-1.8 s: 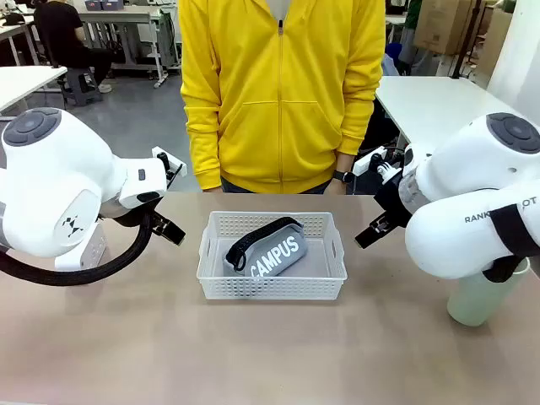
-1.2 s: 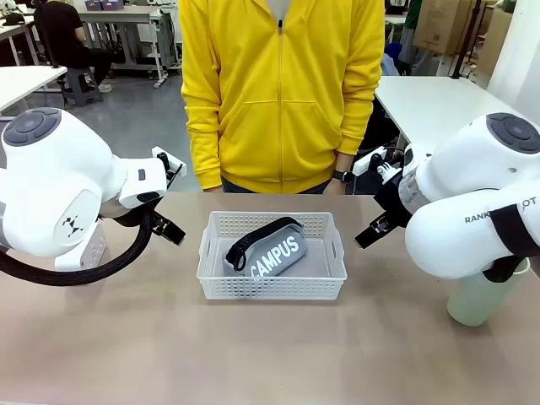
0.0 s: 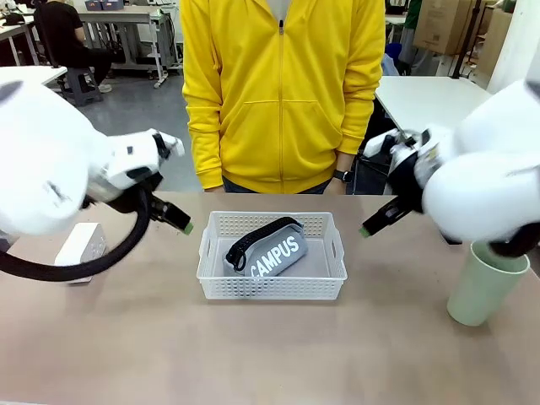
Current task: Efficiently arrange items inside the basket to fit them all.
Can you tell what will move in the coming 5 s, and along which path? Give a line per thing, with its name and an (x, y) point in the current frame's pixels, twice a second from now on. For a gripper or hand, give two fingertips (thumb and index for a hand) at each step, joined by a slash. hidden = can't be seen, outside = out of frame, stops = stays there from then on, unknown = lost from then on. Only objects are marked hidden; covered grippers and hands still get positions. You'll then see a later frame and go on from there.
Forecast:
gray pencil case with black zipper: (267, 251) (267, 251) (268, 251) (280, 231) (307, 244) (311, 249) stops
hand on the left: outside (269, 166)/(272, 179) (264, 235)/(237, 250) (280, 206)/(258, 231) (315, 239)/(304, 265) (287, 181)/(284, 192) outside outside outside outside outside
hand on the right: outside (293, 169)/(294, 180) (284, 210)/(289, 227) (286, 194)/(293, 212) (301, 210)/(313, 223) (305, 168)/(301, 175) outside (302, 208)/(310, 221) (299, 209)/(306, 222) (299, 210)/(306, 223) outside
robot's left gripper: (189, 232)/(159, 217) (72, 152)/(65, 160) outside outside outside outside outside outside (59, 194)/(13, 188) (70, 193)/(20, 191) (77, 202)/(28, 201)
robot's right gripper: (391, 216)/(362, 232) (486, 172)/(481, 162) outside outside outside stops

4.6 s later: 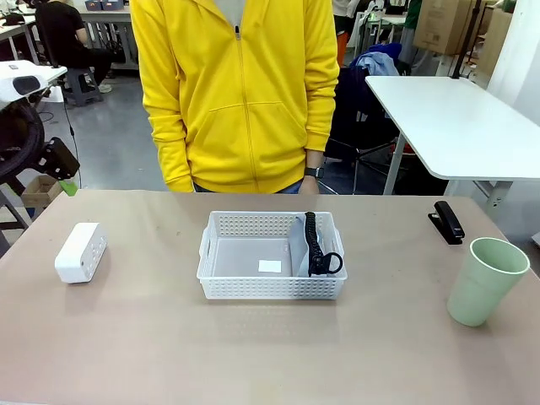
white power strip: (81, 252) (81, 252) (81, 252) (81, 252) (81, 252) (79, 249) (70, 231) (49, 216) (33, 207) (79, 183) (209, 192)
robot's left gripper: (71, 194)/(22, 193) (81, 211)/(34, 210) (97, 253)/(54, 253) (107, 260)/(67, 261) (108, 260)/(69, 260) (98, 262)/(70, 261) (94, 255)/(67, 255) (63, 211)/(35, 216) (55, 216)/(28, 221) (82, 200)/(55, 201) (232, 202)/(211, 193)

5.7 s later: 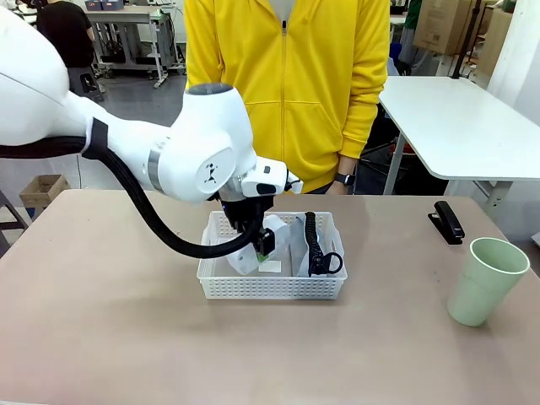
white power strip: (257, 245) (256, 251) (255, 254) (255, 255) (253, 262) (251, 269) (249, 275) stops
hand on the left: outside outside outside outside outside outside (240, 222)/(216, 249) (240, 171)/(235, 180) outside outside outside
hand on the right: outside outside outside (316, 201)/(321, 215) (308, 213)/(311, 233) (298, 228)/(300, 255) (287, 223)/(284, 250) (278, 172)/(266, 178) outside outside outside
robot's left gripper: (266, 261)/(252, 246) (261, 272)/(247, 257) (264, 269)/(247, 250) (262, 238)/(238, 218) (173, 169)/(151, 171) outside/(2, 176) outside outside stops

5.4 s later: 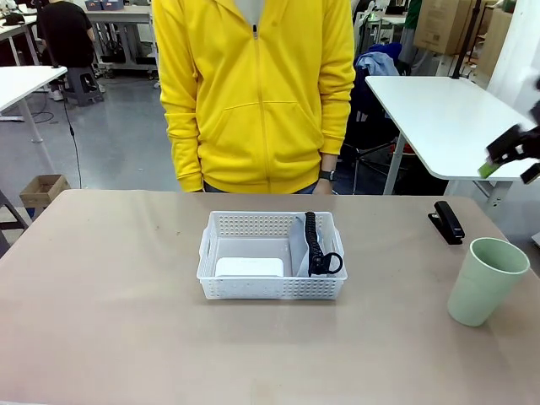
robot's right gripper: (523, 182)/(483, 174) (498, 198)/(459, 205) (495, 200)/(457, 206) (493, 201)/(457, 205) (478, 205)/(445, 208) (469, 221)/(438, 225) (466, 228)/(436, 232) (462, 232)/(435, 235) (455, 231)/(438, 233) (452, 230)/(441, 232) (455, 226)/(443, 228)

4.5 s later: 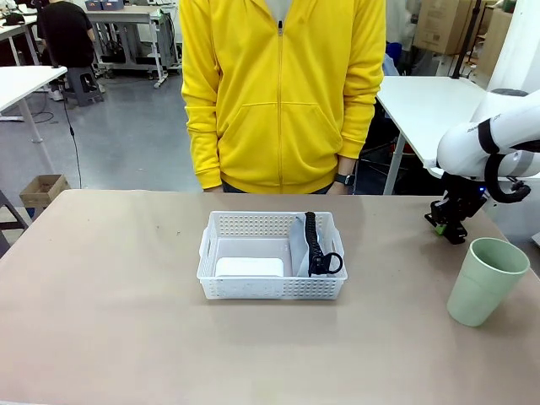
black stapler: (446, 223) (451, 215) (493, 188) (513, 184) (510, 182) (419, 138) (335, 153) (290, 185) (246, 216) (250, 225) (257, 240)
robot's right gripper: (452, 230)/(441, 232) (455, 226)/(443, 228) (496, 198)/(481, 199) (517, 193)/(500, 194) (514, 193)/(497, 194) (435, 136)/(419, 141) (298, 167)/(289, 177) (252, 214)/(247, 225) (252, 217)/(247, 229) (257, 225)/(252, 236) (266, 243)/(261, 252)

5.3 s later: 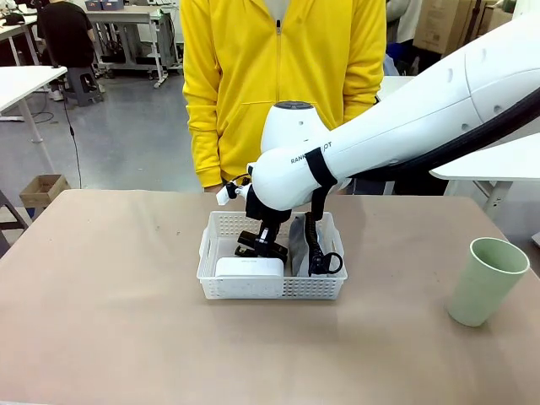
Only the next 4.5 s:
black stapler: (262, 249) (262, 249) (262, 250) (262, 249) (262, 249) (262, 249) (256, 258) (252, 265) stops
hand on the left: outside outside outside outside (249, 170)/(248, 177) (251, 216)/(235, 241) (240, 225)/(225, 245) (232, 232)/(217, 247) outside outside
hand on the right: outside outside outside outside (294, 163)/(288, 173) (276, 218)/(286, 250) (285, 221)/(288, 251) (292, 224)/(289, 252) outside outside
robot's right gripper: (267, 253)/(262, 262) (268, 250)/(261, 262) (271, 244)/(259, 264) (285, 222)/(272, 244) (337, 171)/(321, 182) (451, 224)/(452, 214) (473, 236)/(478, 219) stops

